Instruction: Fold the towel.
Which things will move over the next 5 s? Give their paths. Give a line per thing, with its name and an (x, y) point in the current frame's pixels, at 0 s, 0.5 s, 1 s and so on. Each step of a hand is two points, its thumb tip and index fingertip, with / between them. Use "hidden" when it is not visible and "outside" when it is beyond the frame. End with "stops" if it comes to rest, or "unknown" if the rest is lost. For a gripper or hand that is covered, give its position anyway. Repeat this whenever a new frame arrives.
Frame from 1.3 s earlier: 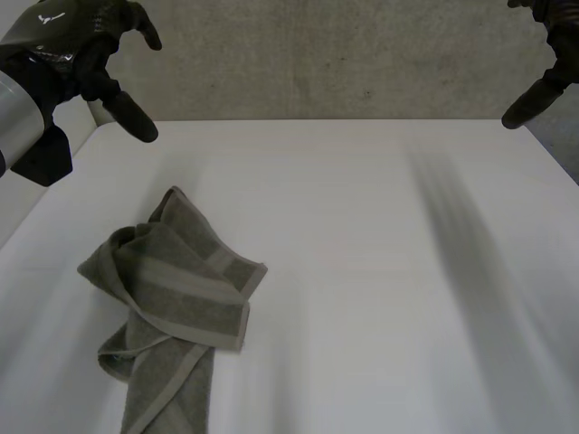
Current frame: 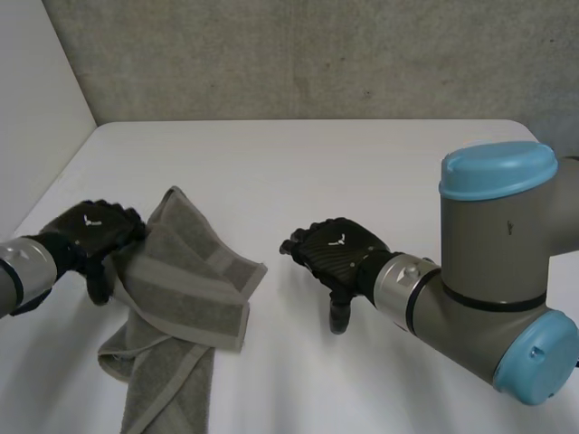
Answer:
gray towel: (172, 306) (219, 310) (265, 314) (312, 318) (323, 311) (334, 304) (305, 309) (286, 172) (328, 227) (337, 248) (334, 245)
left robot hand: (100, 300)/(143, 234) (145, 286)/(180, 219) (189, 272)/(218, 203) (233, 258)/(255, 188) (244, 321)/(267, 259) (254, 385)/(279, 329) (236, 323)/(254, 292) (182, 118)/(201, 90) (225, 224)/(240, 204) (242, 256)/(255, 240) (233, 224)/(247, 214)
right robot hand: (337, 329)/(282, 250) (365, 311)/(314, 228) (394, 293)/(346, 205) (422, 275)/(377, 182) (430, 277)/(392, 190) (439, 278)/(408, 199) (419, 291)/(391, 242) (448, 109)/(430, 76) (445, 188)/(426, 166) (455, 233)/(441, 175) (439, 310)/(408, 238)

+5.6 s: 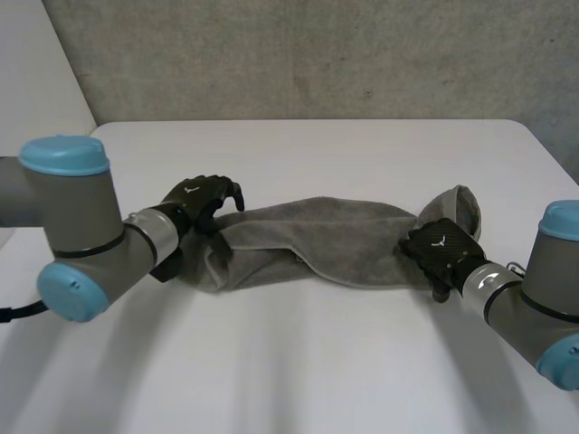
gray towel: (327, 242) (326, 242) (324, 238) (323, 237) (322, 238) (322, 236) (325, 231) (324, 217) (307, 172) (294, 146) (294, 195)
left robot hand: (225, 255)/(242, 209) (220, 303)/(237, 247) (219, 284)/(235, 230) (221, 283)/(237, 230) (223, 288)/(239, 234) (216, 268)/(232, 219) (198, 220)/(213, 182) (182, 168)/(196, 139) (174, 106)/(182, 72) (171, 78)/(176, 41) (183, 187)/(195, 157)
right robot hand: (440, 297)/(403, 247) (440, 276)/(408, 236) (469, 239)/(444, 199) (475, 248)/(452, 203) (463, 260)/(441, 223) (459, 246)/(438, 221) (471, 217)/(447, 195) (478, 178)/(454, 157) (471, 100)/(450, 74) (462, 63)/(442, 33) (440, 188)/(418, 162)

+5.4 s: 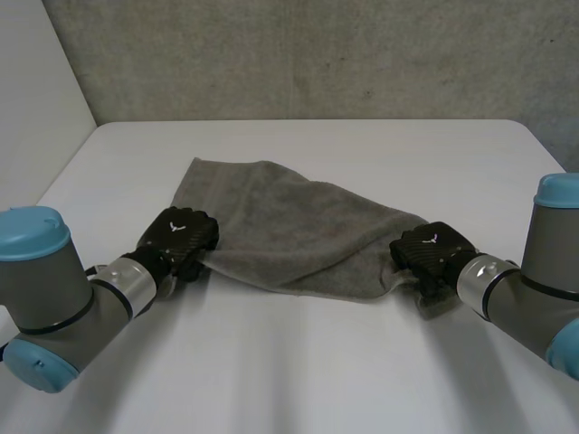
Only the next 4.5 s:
gray towel: (294, 235) (301, 232) (310, 224) (304, 200) (307, 163) (311, 201) (317, 214) stops
left robot hand: (194, 275)/(211, 250) (183, 257)/(198, 232) (166, 201)/(179, 178) (157, 150)/(171, 127) (174, 158)/(190, 134) (176, 231)/(189, 207) (164, 245)/(174, 219) (154, 241)/(161, 215) (155, 241)/(161, 215) (147, 236)/(153, 211)
right robot hand: (423, 288)/(398, 265) (442, 263)/(418, 240) (472, 203)/(445, 179) (466, 167)/(439, 142) (443, 178)/(418, 153) (444, 242)/(420, 210) (468, 258)/(453, 224) (478, 271)/(454, 246) (447, 277)/(420, 253) (470, 266)/(455, 246)

